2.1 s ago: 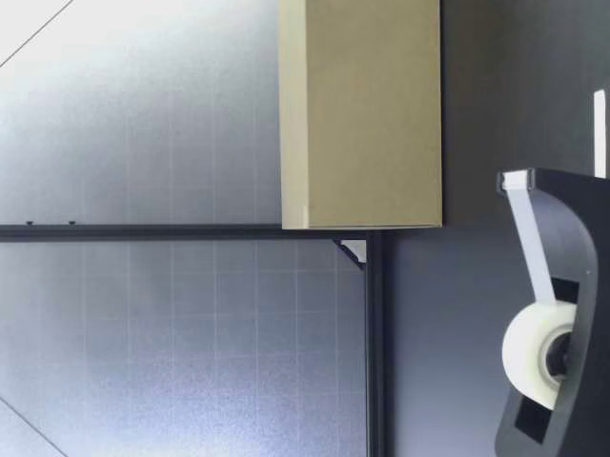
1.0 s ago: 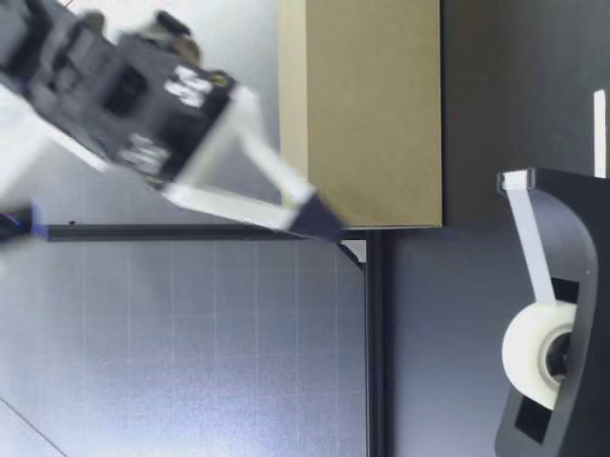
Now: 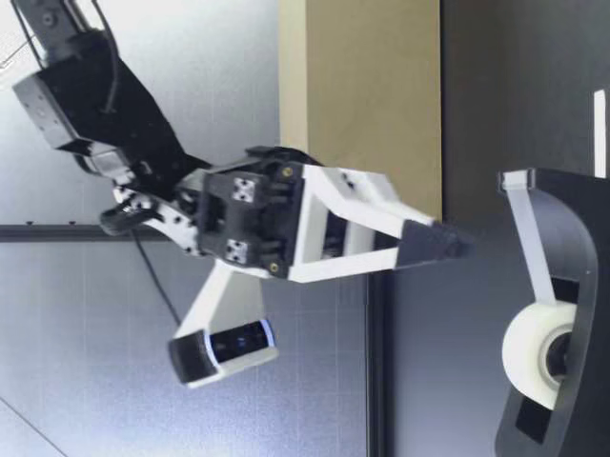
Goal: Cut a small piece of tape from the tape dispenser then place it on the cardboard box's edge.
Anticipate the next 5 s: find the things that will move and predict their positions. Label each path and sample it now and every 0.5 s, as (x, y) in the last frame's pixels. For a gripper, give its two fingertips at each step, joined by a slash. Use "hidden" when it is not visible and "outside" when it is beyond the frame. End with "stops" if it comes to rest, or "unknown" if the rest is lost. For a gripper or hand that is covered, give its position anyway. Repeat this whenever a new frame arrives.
piece of translucent tape: (527, 225) (527, 225) (527, 225) (526, 225) (500, 235) (497, 190) (501, 130) (522, 127) (444, 133) (293, 136) (230, 199)
robot's left gripper: outside outside outside outside outside outside outside outside outside (208, 362)/(200, 373) (206, 306)/(197, 309)
robot's right gripper: (417, 252)/(447, 246) (459, 246)/(492, 234) (474, 243)/(510, 231) (494, 232)/(509, 227) (478, 244)/(479, 243) (464, 197)/(465, 197) (464, 133)/(465, 133) (534, 134)/(534, 133) (399, 148)/(399, 148) (263, 141)/(263, 141) (210, 204)/(210, 204)

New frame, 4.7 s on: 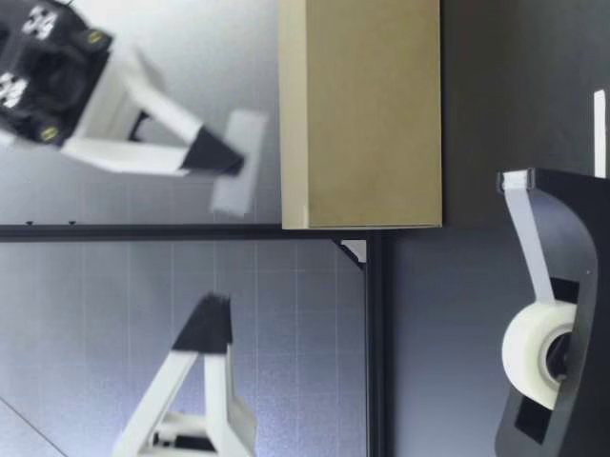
piece of translucent tape: (239, 163) (224, 224) (225, 245) (226, 251) (226, 250) (228, 251) (232, 253) (237, 247) (251, 239) (278, 231) (296, 223)
robot's left gripper: (213, 324)/(205, 330) (207, 305)/(197, 308) (210, 302)/(201, 305) (211, 303)/(208, 303) (209, 303)/(209, 303) (209, 303)/(209, 303) (215, 304)/(214, 304) (201, 276)/(200, 276) (252, 265)/(251, 264) (273, 258)/(272, 258) (290, 257)/(289, 256)
robot's right gripper: (213, 171)/(214, 171) (205, 226)/(205, 226) (206, 253)/(206, 253) (208, 252)/(208, 252) (207, 253)/(207, 253) (205, 256)/(219, 256) (189, 202)/(201, 200) (138, 156)/(147, 147) (178, 158)/(178, 155) (219, 191)/(218, 190) (254, 201)/(254, 200)

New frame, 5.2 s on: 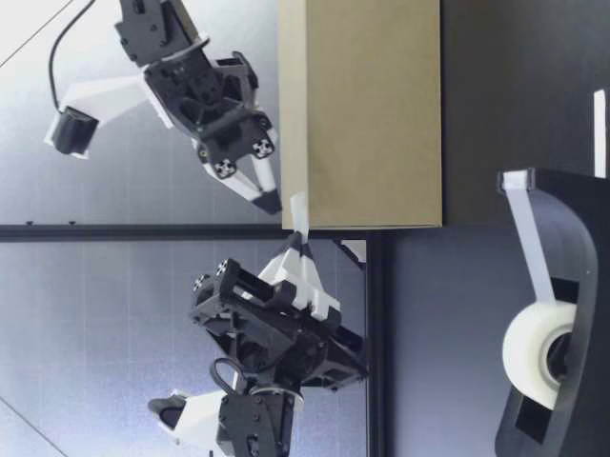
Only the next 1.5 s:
robot's right gripper: (266, 202)/(266, 201) (293, 210)/(293, 208) (296, 221)/(295, 220) (295, 222)/(295, 221)

